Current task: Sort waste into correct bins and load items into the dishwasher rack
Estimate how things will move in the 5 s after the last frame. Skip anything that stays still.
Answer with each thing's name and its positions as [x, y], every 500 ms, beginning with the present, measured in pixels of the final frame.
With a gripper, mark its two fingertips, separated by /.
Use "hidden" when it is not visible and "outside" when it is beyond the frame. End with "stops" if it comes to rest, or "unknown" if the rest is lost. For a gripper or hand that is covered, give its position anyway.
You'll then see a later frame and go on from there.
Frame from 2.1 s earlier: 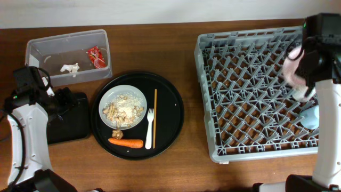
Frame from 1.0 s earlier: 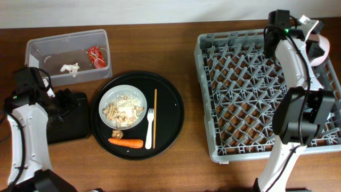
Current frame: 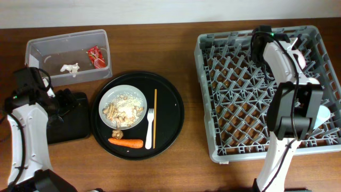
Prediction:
pink bowl: [296, 61] hidden [291, 71] hidden hidden hidden hidden hidden hidden hidden hidden
grey plate: [123, 107] [123, 107] [123, 107] [123, 107] [123, 107] [123, 107] [123, 107] [121, 109] [117, 110] [113, 108] [109, 105]
rice and peanut shell scraps: [123, 110] [123, 110] [123, 110] [123, 110] [123, 110] [123, 110] [123, 110] [121, 112] [116, 112] [111, 110] [106, 107]
brown food lump: [117, 134] [117, 134] [117, 134] [117, 134] [117, 134] [117, 134] [117, 134] [115, 136] [113, 139] [113, 141] [113, 143]
robot's left gripper: [56, 118]/[76, 103] [57, 118]/[76, 104] [57, 118]/[76, 104] [93, 105]/[114, 97] [142, 96]/[157, 94] [141, 101]/[152, 99] [145, 103]/[149, 102] [144, 104]/[144, 104] [140, 109]/[140, 109] [140, 111]/[140, 111] [135, 104]/[135, 104]
robot's right gripper: [296, 73]/[300, 73] [274, 69]/[301, 73] [236, 79]/[264, 81] [202, 95]/[228, 90] [225, 96]/[253, 94] stops

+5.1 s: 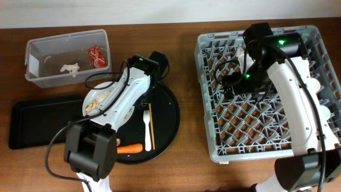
grey plate: [109, 105] [68, 109] [51, 111] [53, 109] [54, 106] [52, 106] [52, 98] [71, 94] [98, 93] [143, 106] [147, 108]
rice and peanut shell scraps: [106, 107] [69, 113] [54, 115] [55, 119] [54, 124] stops
robot's left gripper: [134, 103]/[134, 103] [94, 97]/[94, 97] [75, 93]/[75, 93] [67, 89]/[67, 89] [56, 89]/[56, 89] [44, 93]/[44, 93] [45, 88]/[45, 88] [46, 87]/[46, 87] [106, 83]/[106, 83] [161, 101]/[161, 101] [165, 115]/[177, 117]

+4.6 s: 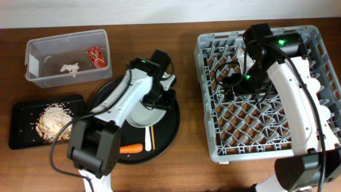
grey plate: [145, 107] [148, 109] [151, 111] [152, 111] [153, 111] [150, 113] [144, 117] [169, 90] hidden hidden [257, 59]
orange carrot: [125, 149] [125, 149] [125, 149] [126, 149] [127, 149] [126, 151] [124, 155] stops
robot's left gripper: [167, 108]/[167, 108] [157, 113]/[170, 114] [76, 103]/[93, 94] [66, 107]/[83, 97] stops
robot's right gripper: [226, 99]/[255, 97] [226, 99]/[255, 97] [193, 95]/[218, 91] [156, 112]/[181, 112] [155, 119]/[179, 120] [158, 122]/[172, 123] [164, 120]/[164, 120] [186, 102]/[186, 102] [277, 56]/[278, 56] [284, 53]/[284, 53] [258, 63]/[259, 63]

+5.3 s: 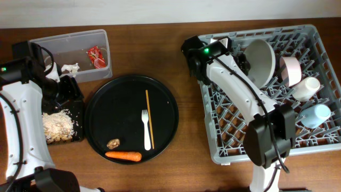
grey plate: [259, 63] [256, 64] [250, 65] [245, 66] stops
robot's right gripper: [227, 73]/[250, 67] [300, 70]/[300, 70] [273, 68]/[273, 68] [252, 68]/[252, 68] [266, 74]/[279, 76] [182, 99]/[194, 96] [139, 119]/[152, 115] [138, 119]/[151, 116] [141, 123]/[154, 120] [139, 120]/[152, 117] [136, 125]/[149, 122]

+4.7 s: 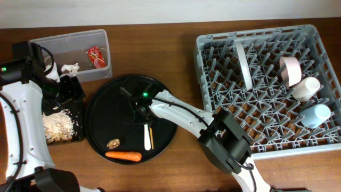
white plastic fork: [147, 130] [146, 130] [145, 130] [146, 130] [156, 109] [170, 82] [179, 76] stops
wooden chopstick: [150, 119] [150, 119] [155, 119] [154, 119] [158, 121] [163, 124] stops
robot's right gripper: [136, 122]/[149, 119] [134, 125]/[147, 122] [136, 117]/[148, 114] [140, 118]/[148, 116] [147, 122]/[153, 120] [185, 84]/[193, 84] [205, 82]/[216, 80] [188, 73]/[207, 56] [190, 35]/[212, 14] [180, 74]/[193, 54] [177, 89]/[187, 71]

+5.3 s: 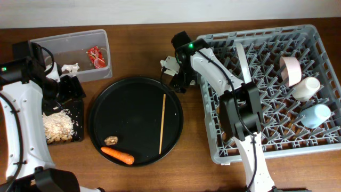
white plastic fork: [179, 76] [179, 77] [177, 79] [174, 82] [179, 78] [188, 72] [201, 75] [218, 91] [217, 99] [214, 105] [214, 106]
robot's right gripper: [176, 91]/[186, 75] [175, 90]/[184, 74] [174, 92]/[182, 80] [173, 90]/[178, 83] [175, 87]/[177, 85] [179, 81]/[180, 81] [220, 78]/[220, 78] [224, 98]/[224, 98] [216, 106]/[224, 104] [206, 94]/[226, 89] [149, 113]/[173, 106]

